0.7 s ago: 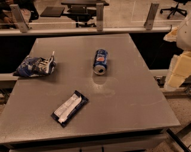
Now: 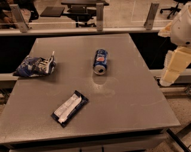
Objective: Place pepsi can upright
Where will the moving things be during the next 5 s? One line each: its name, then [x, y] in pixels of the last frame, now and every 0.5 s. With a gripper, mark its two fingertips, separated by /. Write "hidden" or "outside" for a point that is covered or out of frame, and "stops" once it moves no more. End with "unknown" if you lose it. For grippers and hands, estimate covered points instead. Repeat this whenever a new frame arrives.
blue pepsi can: [101, 62] [101, 62] [101, 62] [101, 62] [101, 62] [101, 62] [101, 62] [101, 62] [101, 62] [101, 58] [99, 48]
white gripper with yellow fingers: [158, 34]/[163, 85] [139, 31]/[149, 79] [119, 27]/[136, 73] [101, 29]/[126, 69] [86, 39]/[122, 69] [81, 50]/[121, 68] [80, 56]/[121, 68] [83, 61]/[118, 68] [92, 67]/[110, 69] [91, 61]/[108, 66] [89, 47]/[103, 57]

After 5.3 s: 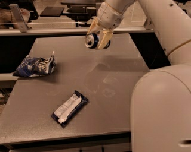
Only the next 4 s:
blue pepsi can: [98, 41] [100, 41] [101, 44] [101, 48] [100, 49] [99, 51] [99, 52] [100, 53] [101, 56]
white gripper with yellow fingers: [87, 37]/[98, 49] [91, 33]/[99, 49] [95, 33]/[99, 50] [97, 36]/[98, 51] [97, 37]/[97, 52] [97, 39]/[96, 53] [98, 41]/[96, 54] [99, 42]/[98, 56] [95, 40]/[104, 63]

